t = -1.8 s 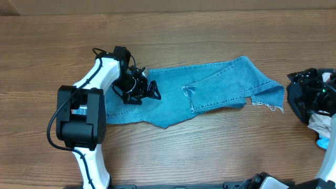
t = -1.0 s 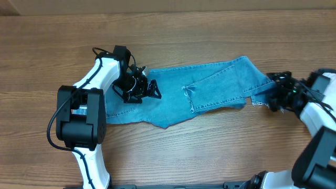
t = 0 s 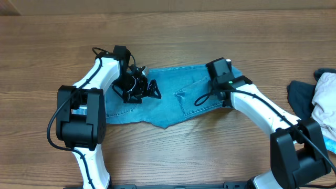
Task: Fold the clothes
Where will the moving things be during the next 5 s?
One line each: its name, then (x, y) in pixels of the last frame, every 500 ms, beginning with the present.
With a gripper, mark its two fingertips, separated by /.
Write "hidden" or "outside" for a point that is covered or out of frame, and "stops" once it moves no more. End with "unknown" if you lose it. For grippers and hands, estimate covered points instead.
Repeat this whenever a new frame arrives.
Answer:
robot's right gripper: (221, 88)/(224, 88) (219, 100)/(228, 102) (286, 76)/(298, 101) (265, 82)/(268, 105) (256, 87)/(252, 108) (252, 87)/(252, 93) (258, 73)/(259, 73) (207, 95)/(213, 96) (189, 99)/(198, 100) (211, 77)/(234, 83) (235, 74)/(246, 78)

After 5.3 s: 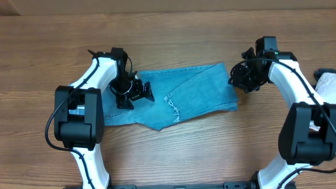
blue denim jeans: (152, 97) (144, 97) (138, 96) (138, 96) (138, 96) (138, 97) (138, 99) (138, 99) (138, 99) (125, 100) (147, 96)
robot's left gripper: (133, 108)/(153, 100) (125, 107)/(145, 97) (113, 104)/(130, 91) (109, 104)/(126, 91) (74, 102)/(95, 90) (64, 109)/(85, 96) (54, 104)/(75, 88) (106, 88)/(129, 80) (121, 96)/(143, 91) stops
robot's right gripper: (229, 83)/(232, 84) (214, 92)/(216, 93) (216, 91)/(217, 92) (217, 92)/(218, 92) (217, 91)/(219, 92) (216, 90)/(219, 91) (227, 89)/(229, 90) (217, 85)/(236, 91) (209, 94)/(226, 101) (204, 103)/(206, 104) (220, 96)/(220, 96)

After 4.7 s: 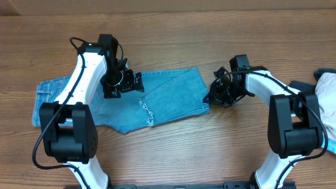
blue denim jeans: (121, 100) (164, 93) (168, 91) (164, 91) (154, 92) (147, 94) (145, 94) (145, 94) (145, 94) (145, 94) (148, 96)
robot's left gripper: (121, 96)/(143, 90) (120, 96)/(143, 90) (120, 94)/(143, 88) (116, 96)/(137, 87) (104, 99)/(122, 85) (100, 96)/(119, 82) (100, 96)/(119, 83) (100, 97)/(119, 83) (99, 95)/(118, 82) (81, 106)/(96, 90) (104, 97)/(106, 93)
robot's right gripper: (204, 101)/(205, 101) (247, 93)/(247, 93) (239, 84)/(239, 84) (227, 77)/(228, 77) (191, 81)/(191, 81) (160, 94)/(160, 94) (149, 98)/(149, 98) (145, 94)/(146, 94) (151, 106)/(151, 106) (155, 94)/(180, 91) (155, 94)/(180, 91)

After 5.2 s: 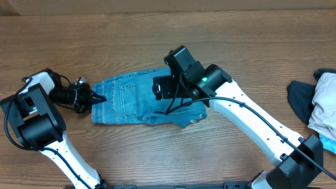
blue denim jeans: (150, 97) (142, 99) (160, 98) (173, 98) (180, 99) (186, 100) (190, 100) stops
robot's left gripper: (106, 101)/(106, 100) (98, 88)/(99, 88) (149, 80)/(150, 79) (156, 79)/(157, 78) (176, 82)/(177, 82) (187, 87)/(189, 86) (199, 95)/(204, 94) (206, 75)/(214, 75) (85, 70)/(108, 52) (81, 74)/(103, 55) (81, 74)/(103, 55)
robot's right gripper: (154, 91)/(178, 88) (149, 101)/(151, 101) (149, 106)/(150, 106) (203, 71)/(209, 74) (214, 90)/(220, 92) (214, 93)/(220, 95) (213, 92)/(218, 94) (234, 84)/(237, 86) (172, 97)/(174, 97) (166, 104)/(171, 105) (190, 100)/(192, 101)

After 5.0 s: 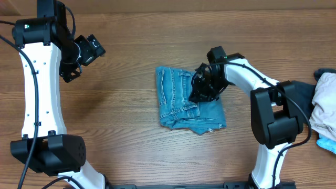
blue denim jeans: (190, 100) (189, 100) (189, 101) (189, 101) (190, 100) (189, 101) (190, 101) (190, 101) (190, 100) (180, 91) (119, 68)
robot's left gripper: (81, 74)/(103, 55) (81, 74)/(103, 55) (81, 74)/(103, 56) (81, 75)/(103, 57) (81, 76)/(103, 57) (113, 88)/(135, 75) (159, 107)/(179, 100) (150, 111)/(172, 104) (157, 105)/(177, 98) (164, 92)/(166, 92) (99, 84)/(99, 82)
robot's right gripper: (190, 100)/(192, 101) (179, 61)/(184, 61) (164, 81)/(169, 83) (173, 93)/(178, 94) (185, 110)/(186, 110) (197, 78)/(219, 83) (198, 78)/(221, 83) (199, 78)/(222, 83) (199, 78)/(222, 83) (199, 78)/(222, 83) (199, 81)/(222, 86)

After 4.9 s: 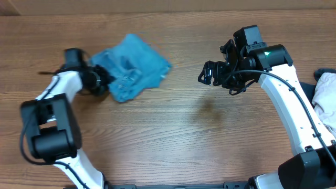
blue denim jeans: (131, 67) (69, 74) (73, 49) (75, 39) stops
robot's left gripper: (114, 82)/(115, 80) (62, 95)/(61, 93) (77, 63)/(75, 58) (81, 62)/(77, 43) (87, 69)/(84, 51) (71, 73)/(68, 56) (47, 46)/(47, 46) (68, 44)/(69, 44) (76, 39)/(79, 38) (82, 38)/(84, 38) (59, 41)/(62, 40)
robot's right gripper: (199, 80)/(222, 86) (199, 85)/(222, 90) (200, 90)/(223, 96) (200, 91)/(223, 96) (200, 91)/(223, 97) (200, 91)/(223, 97) (200, 88)/(222, 94) (201, 92)/(224, 96) stops

